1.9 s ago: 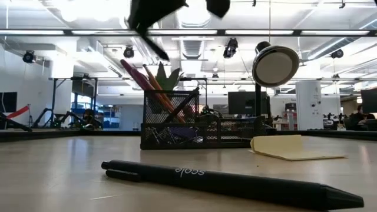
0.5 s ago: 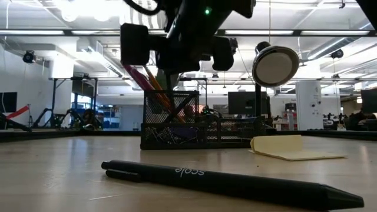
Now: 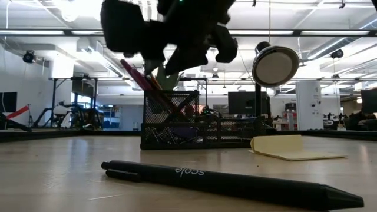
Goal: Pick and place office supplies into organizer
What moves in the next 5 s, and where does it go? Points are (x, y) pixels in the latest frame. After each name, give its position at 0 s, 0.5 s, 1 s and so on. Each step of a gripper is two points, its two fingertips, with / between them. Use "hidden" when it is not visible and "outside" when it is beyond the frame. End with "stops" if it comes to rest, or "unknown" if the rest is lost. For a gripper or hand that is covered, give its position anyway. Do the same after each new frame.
black pen with white logo: (233, 184) (233, 184) (233, 184) (233, 184) (233, 184) (200, 158) (168, 79) (167, 33) (178, 56) (174, 62) (170, 71)
robot's right gripper: (148, 72)/(164, 72) (127, 92)/(153, 98) (137, 147)/(160, 141) (124, 173)/(149, 163) (128, 191)/(147, 182) (153, 203)/(158, 199) (139, 50)/(144, 51) (164, 23)/(167, 24) (171, 41)/(174, 41) (169, 41)/(172, 40) (162, 63)/(166, 62)

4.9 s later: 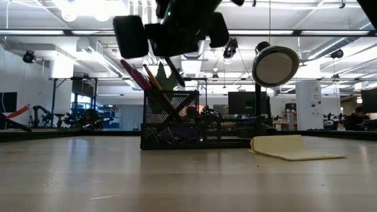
black pen with white logo: (171, 66) (169, 84) (179, 115) (189, 147) (196, 168) (196, 168) (198, 168) (192, 163) (176, 116) (155, 10) (160, 42)
robot's right gripper: (163, 54)/(166, 54) (158, 67)/(163, 67) (149, 90)/(157, 89) (133, 88)/(144, 90) (98, 144)/(126, 146) (127, 140)/(149, 137) (133, 175)/(153, 168) (153, 190)/(157, 187) (125, 96)/(128, 97) outside/(154, 0) (171, 40)/(173, 40)

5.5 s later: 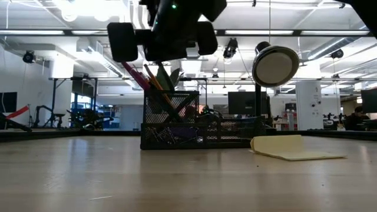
black pen with white logo: (165, 76) (162, 65) (163, 78) (166, 96) (168, 104) stops
robot's left gripper: outside outside outside outside outside outside outside outside outside outside (78, 6)/outside
robot's right gripper: (157, 59)/(159, 59) (152, 49)/(154, 48) (162, 68)/(164, 68) (161, 79)/(163, 78) (148, 72)/(152, 71) (178, 74)/(192, 72) (330, 89)/(330, 83) outside/(360, 7) (309, 28)/(303, 34) (295, 97)/(284, 98) (287, 134)/(276, 132)

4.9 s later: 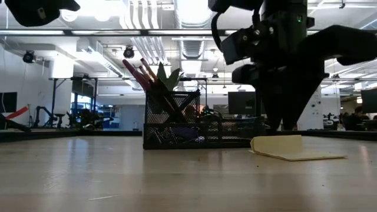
yellow sticky note pad: (290, 149) (284, 148) (278, 148) (268, 136) (249, 101) (233, 86) (230, 108) (229, 122) (228, 131) (226, 136) (226, 136)
robot's left gripper: (75, 5)/outside (77, 14)/outside (76, 15)/outside (77, 14)/outside (75, 13)/outside (70, 10)/outside (70, 5)/outside (72, 5)/outside (81, 3)/outside outside outside
robot's right gripper: (288, 130)/(277, 128) (296, 149)/(285, 146) (287, 151)/(280, 149) (272, 141)/(272, 141) (256, 90)/(256, 90) (240, 79)/(240, 79) (229, 103)/(229, 103) (232, 122)/(232, 122) (231, 123)/(230, 122) (216, 105)/(212, 99) outside

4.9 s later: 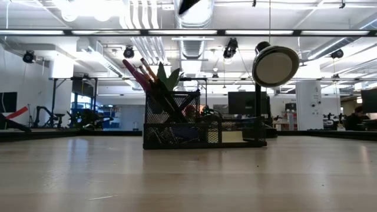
robot's left gripper: outside outside outside outside outside outside outside (105, 12)/outside (89, 46)/(81, 33) (91, 53)/(83, 40) (92, 58)/(85, 46)
robot's right gripper: (182, 21)/(185, 16) outside outside outside outside outside outside (298, 8)/(291, 19) (286, 40)/(283, 48) (295, 48)/(290, 57) (306, 54)/(299, 61)

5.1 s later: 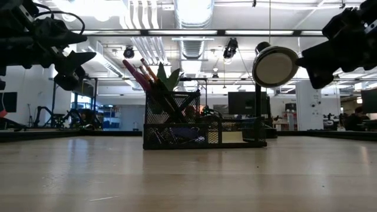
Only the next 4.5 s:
robot's right gripper: (301, 56)/(296, 62) (299, 67)/(293, 72) (298, 67)/(293, 71) (312, 42)/(305, 48) (322, 29)/(314, 35) (321, 35)/(312, 41) stops

